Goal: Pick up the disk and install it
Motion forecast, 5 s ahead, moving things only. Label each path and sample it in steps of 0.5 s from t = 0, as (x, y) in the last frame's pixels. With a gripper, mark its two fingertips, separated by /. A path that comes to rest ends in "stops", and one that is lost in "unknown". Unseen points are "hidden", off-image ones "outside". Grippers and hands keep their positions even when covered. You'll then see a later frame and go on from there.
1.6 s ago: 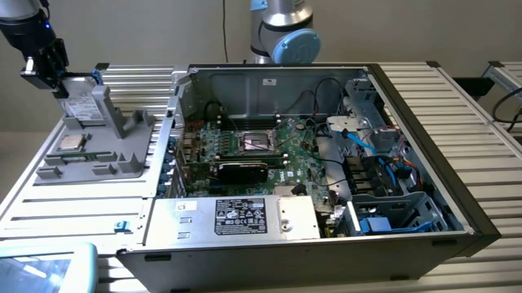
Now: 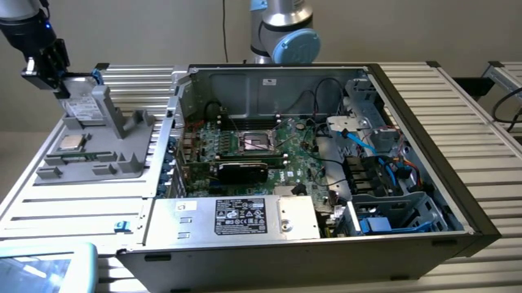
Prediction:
hard disk in blue caddy: (83, 99) (83, 99) (83, 99) (84, 99) (84, 99) (84, 97) (82, 95) (80, 92) (76, 85) (72, 78) (68, 69)
gripper: (70, 90)/(66, 98) (70, 91)/(66, 99) (70, 91)/(66, 99) (71, 91)/(67, 99) (71, 91)/(67, 99) (70, 89)/(65, 97) (68, 86)/(64, 94) (66, 83)/(62, 91) (62, 76)/(57, 84) (57, 68)/(53, 76) (52, 59)/(47, 66)

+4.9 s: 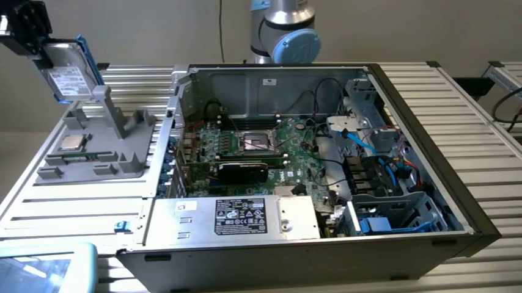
hard disk in blue caddy: (69, 71) (63, 61) (58, 51) (53, 41) (51, 33) (51, 29) (54, 27) (58, 26) (61, 26) (65, 25) (69, 25)
gripper: (53, 61)/(48, 68) (47, 51)/(42, 58) (41, 40)/(35, 48) (34, 29)/(28, 36) (31, 20)/(24, 27) (33, 16)/(26, 23) (36, 14)/(29, 21) (39, 12)/(33, 19) (43, 12)/(37, 19) (47, 12)/(41, 19) (51, 12)/(45, 19)

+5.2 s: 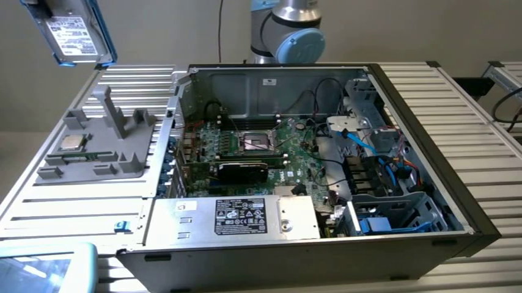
hard disk in blue caddy: (70, 25) (72, 24) (72, 24) (71, 24) (73, 24) (76, 24) (82, 24) (85, 25) (88, 26) (90, 28) (91, 28)
gripper: (52, 11)/(46, 19) (55, 10)/(49, 17) (55, 9)/(49, 16) (53, 10)/(46, 16) (53, 10)/(46, 16) (58, 10)/(51, 16) (65, 10)/(59, 16) (67, 11)/(60, 17) (67, 13)/(60, 19) (69, 14)/(63, 20) (74, 14)/(68, 21)

